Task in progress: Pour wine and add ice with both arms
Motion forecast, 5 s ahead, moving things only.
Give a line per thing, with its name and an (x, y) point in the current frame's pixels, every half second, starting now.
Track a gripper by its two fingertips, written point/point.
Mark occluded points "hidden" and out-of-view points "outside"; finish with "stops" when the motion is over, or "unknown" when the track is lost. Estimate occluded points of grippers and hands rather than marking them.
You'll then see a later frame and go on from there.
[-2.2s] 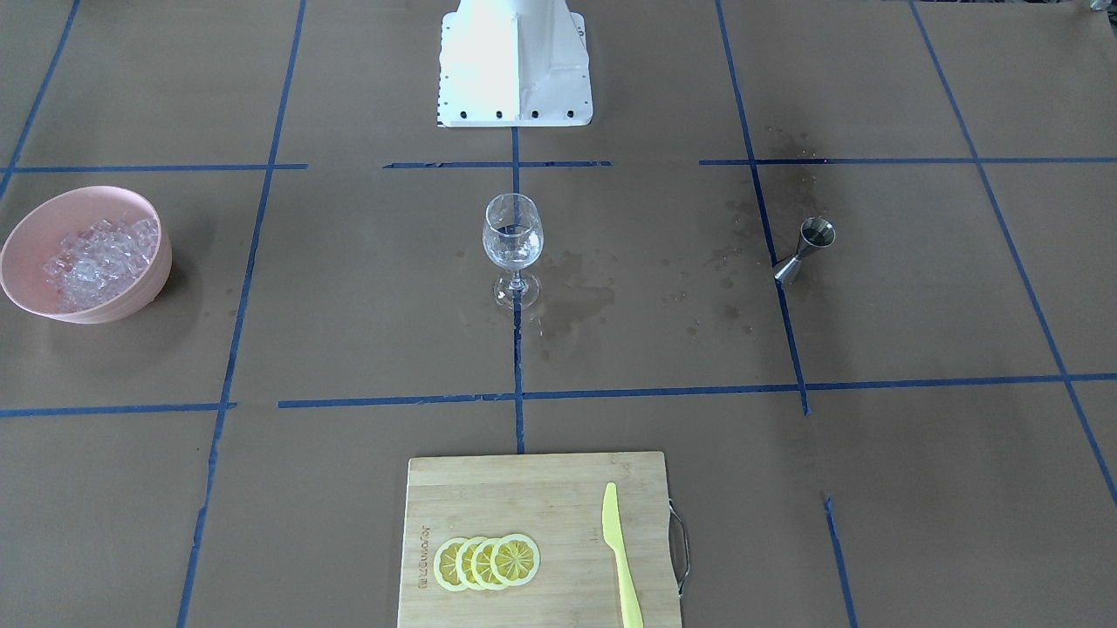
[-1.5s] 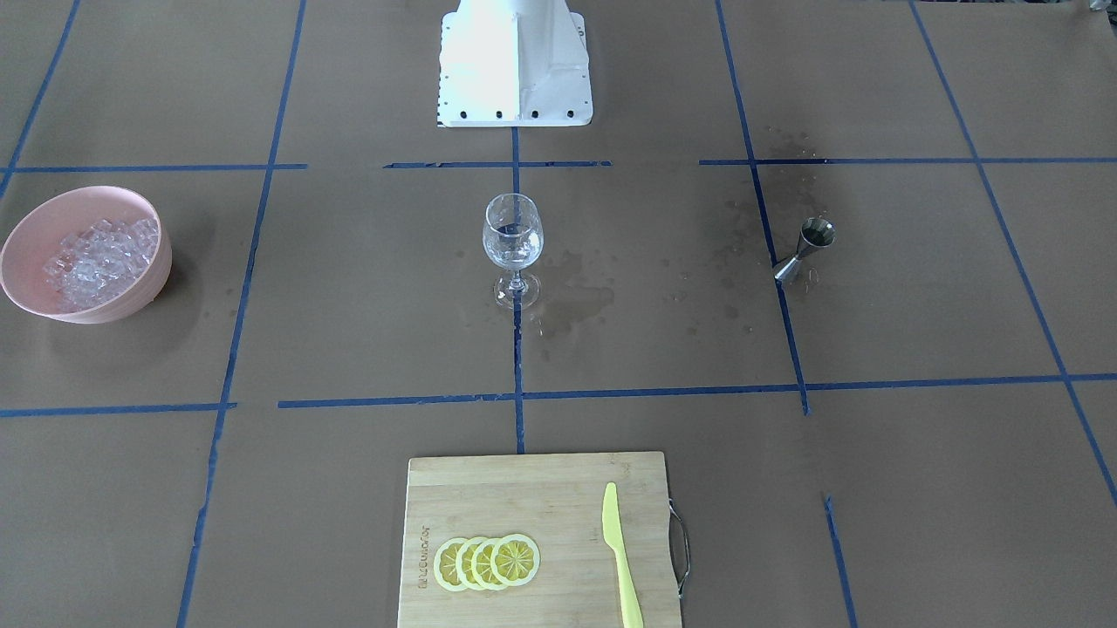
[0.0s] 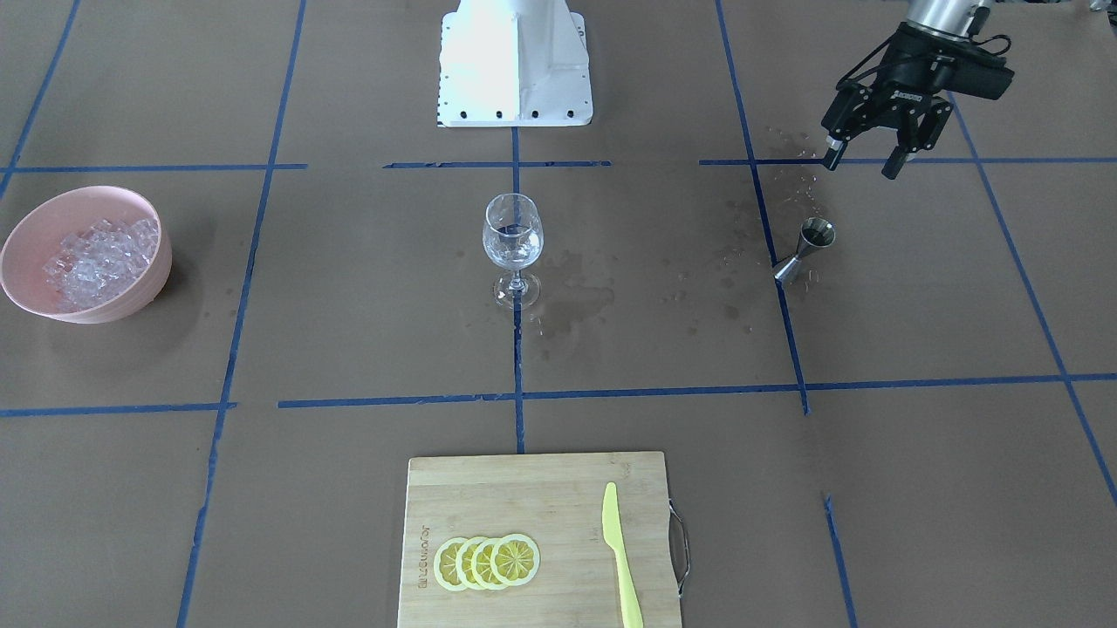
robot's left gripper: (887, 177)/(831, 168) (831, 180)/(777, 179) (835, 205)/(782, 208) (844, 227)/(790, 232) (829, 249)/(776, 255) (841, 256)/(788, 263) (838, 258)/(790, 265) (827, 259)/(787, 264) (815, 260)/(785, 263) stops
robot's right gripper: outside outside outside outside (30, 235)/outside (38, 235)/outside stops

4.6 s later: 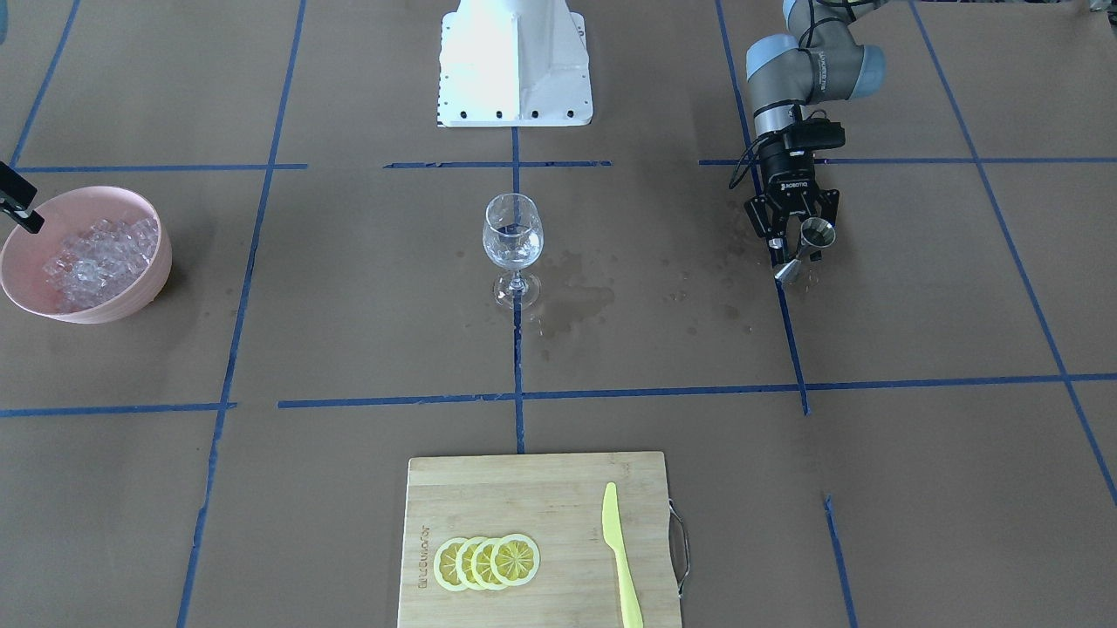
steel jigger: (805, 249) (805, 249) (805, 249) (805, 249) (805, 249) (803, 249) (801, 248) (801, 242) (783, 233) (760, 224) (737, 214)
robot's left gripper: (816, 260)/(786, 263) (815, 260)/(785, 263) (815, 260)/(785, 263) (815, 260)/(785, 263) (816, 261)/(787, 264) (820, 262)/(791, 266) (816, 264)/(789, 267) (806, 263)/(792, 264) (805, 256)/(790, 257) (773, 252)/(760, 253) (740, 240)/(725, 239)

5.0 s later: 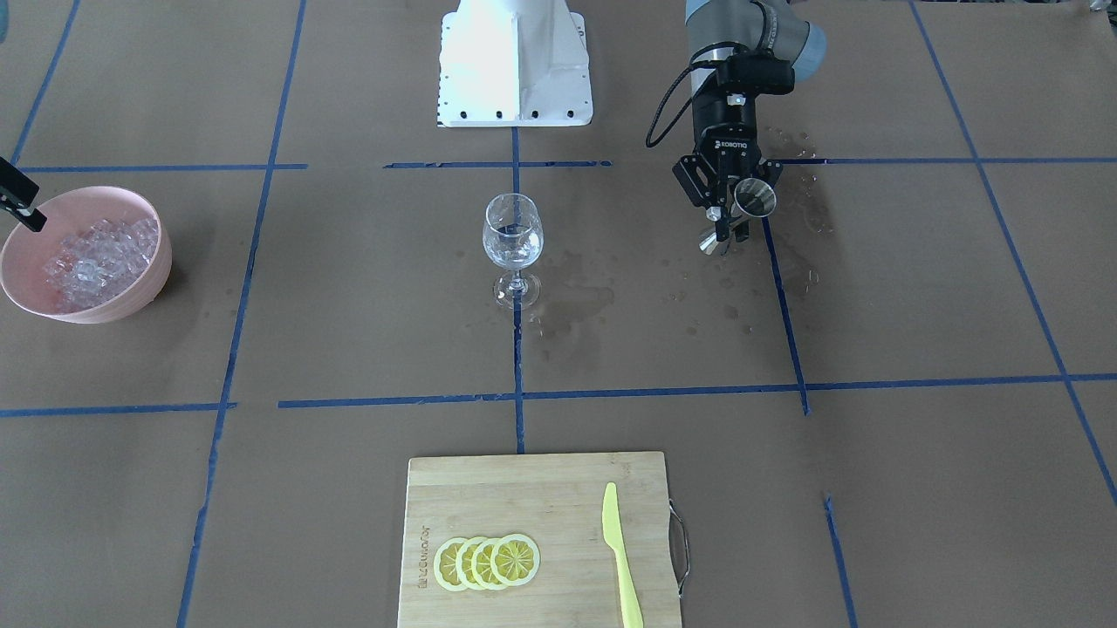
steel jigger: (738, 215) (693, 196) (649, 178) (613, 175) (587, 187) (580, 195) (579, 198) (582, 197) (585, 195) (586, 189) (587, 183)
robot's left gripper: (742, 240)/(726, 240) (694, 219)/(676, 218) (654, 203)/(636, 203) (620, 201)/(602, 202) (599, 212)/(584, 214) (587, 220)/(576, 224) (590, 217)/(581, 223) (590, 215)/(584, 221) (593, 210)/(589, 218) (589, 206)/(587, 214) (587, 199)/(584, 207)
robot's right gripper: (39, 228)/outside (39, 228)/outside (41, 229)/outside (55, 232)/outside stops

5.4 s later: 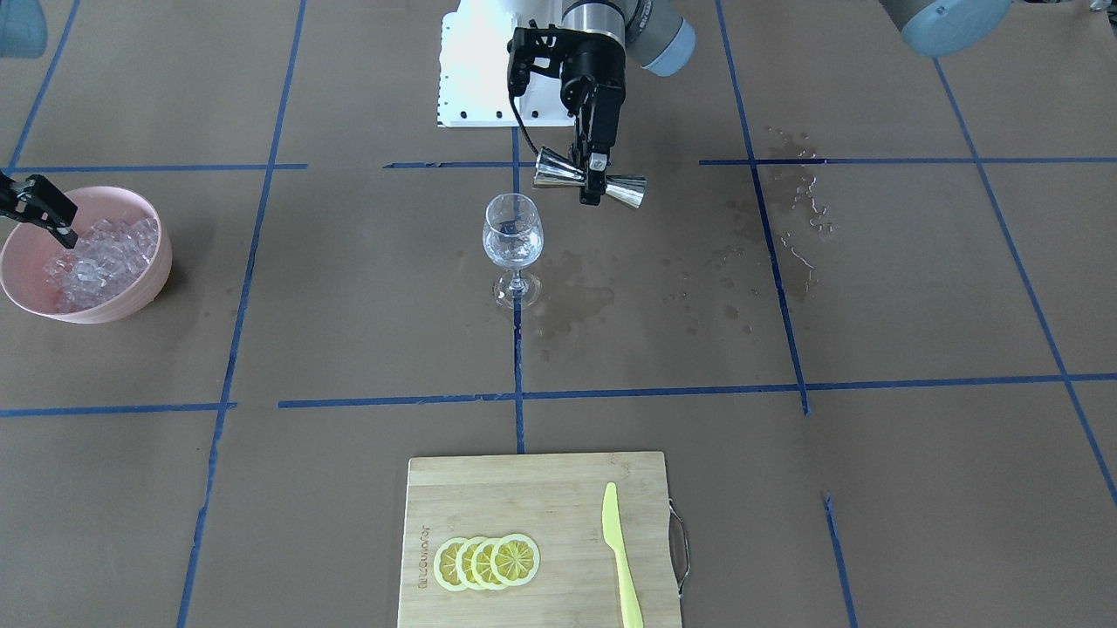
steel jigger: (588, 178) (622, 175) (655, 173) (687, 171) (715, 173) (742, 174) (765, 173) (786, 171) (794, 172) stops
robot's left gripper: (596, 195)/(592, 203) (622, 182)/(616, 192) (651, 181)/(643, 191) (703, 185)/(694, 195) (729, 187)/(720, 197) (755, 190)/(745, 200) (770, 189)/(759, 200) (804, 187)/(791, 197) (828, 183)/(813, 192) (845, 190)/(828, 196) (811, 197)/(793, 197)
robot's right gripper: (70, 245)/outside (88, 253)/(15, 254) (101, 263)/(29, 265) (109, 268)/(44, 270) (108, 269)/(56, 271) (109, 271)/(62, 273) (97, 272)/(81, 273) (96, 257)/(79, 258) stops

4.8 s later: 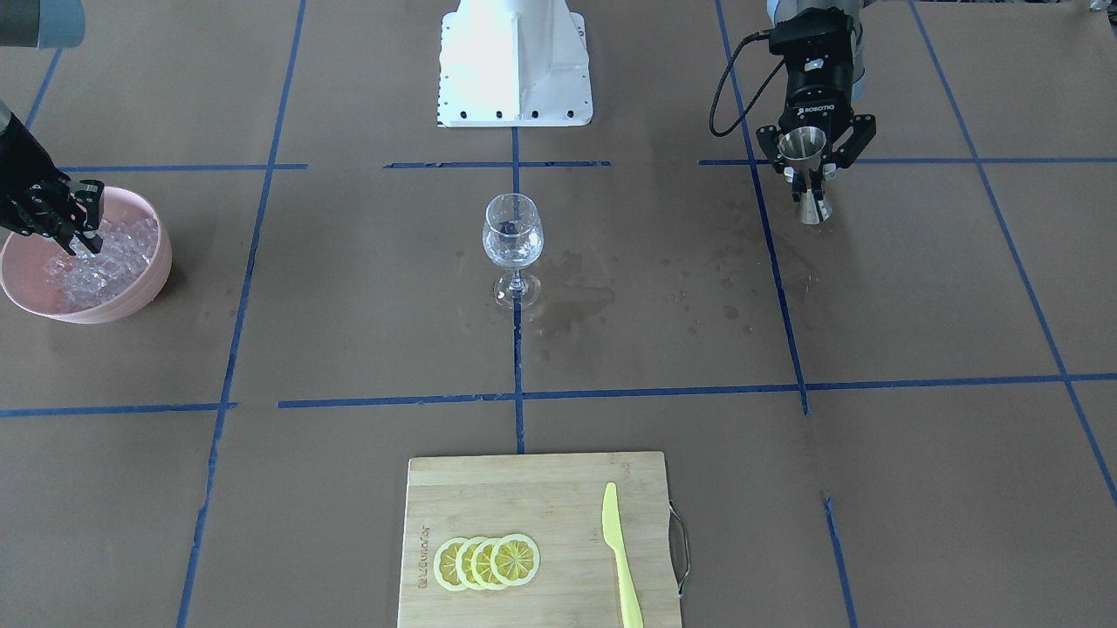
steel jigger: (806, 173) (787, 168) (771, 165) (764, 166) (775, 183) (787, 200) (800, 216) (814, 228) (828, 233) stops
clear ice cube: (84, 251) (84, 250) (84, 249) (84, 249) (84, 249) (84, 249) (84, 249) (84, 249) (87, 245) (101, 226) (133, 211)
robot's left gripper: (819, 196)/(801, 197) (795, 196)/(778, 193) (761, 187)/(747, 181) (758, 190)/(745, 183) (773, 209)/(759, 205) (787, 224)/(772, 223) (804, 241)/(790, 240) (812, 252)/(798, 251) (831, 256)/(817, 256) stops
robot's right gripper: (97, 250)/(79, 252) (98, 248)/(80, 250) (98, 248)/(80, 250) (97, 249)/(80, 250) (97, 248)/(79, 250) (96, 249)/(78, 250) (97, 249)/(79, 251) (98, 249)/(80, 251) (100, 247)/(82, 249) (116, 227)/(98, 231) (146, 210)/(128, 215)

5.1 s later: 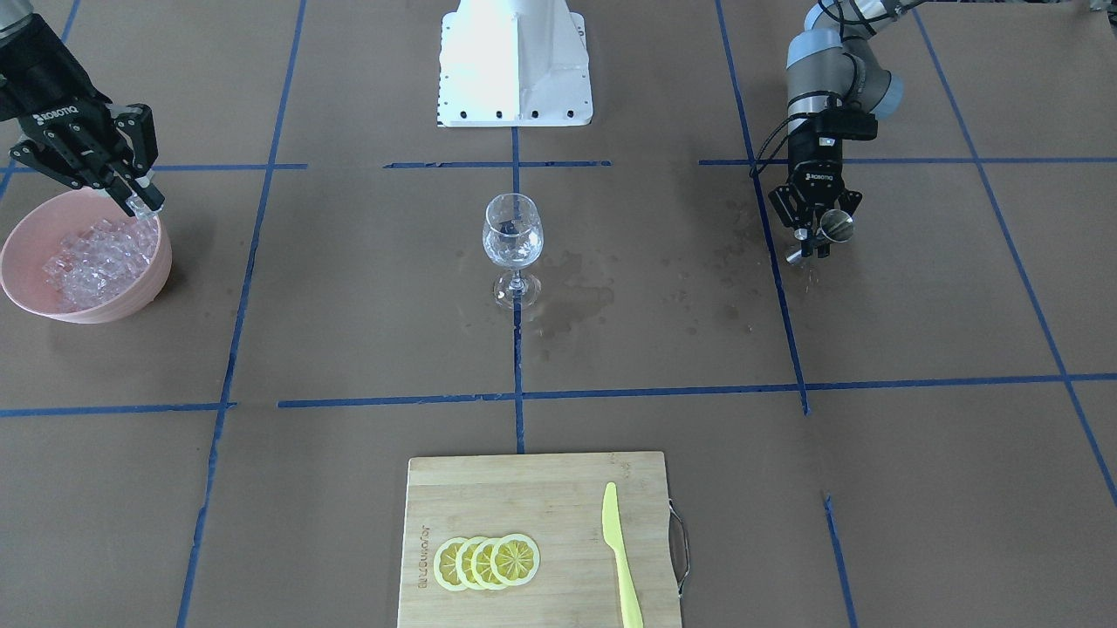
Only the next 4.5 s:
clear ice cube: (141, 208) (177, 200) (212, 193) (225, 191) (237, 188) (259, 184) (303, 174) (347, 164) (404, 167) (472, 183)
robot's left gripper: (822, 257)/(809, 256) (819, 257)/(806, 256) (819, 257)/(805, 256) (826, 256)/(799, 254) (839, 253)/(787, 249) (840, 251)/(784, 247) (834, 246)/(778, 240) (841, 220)/(787, 209) (831, 178)/(780, 160) (809, 150)/(761, 126)
robot's right gripper: (157, 209)/(139, 213) (195, 201)/(178, 206) (230, 192)/(213, 199) (244, 190)/(228, 196) (254, 188)/(237, 194) (264, 185)/(248, 192) (283, 182)/(266, 189) (354, 165)/(337, 172) (418, 159)/(402, 167) (489, 182)/(472, 189)

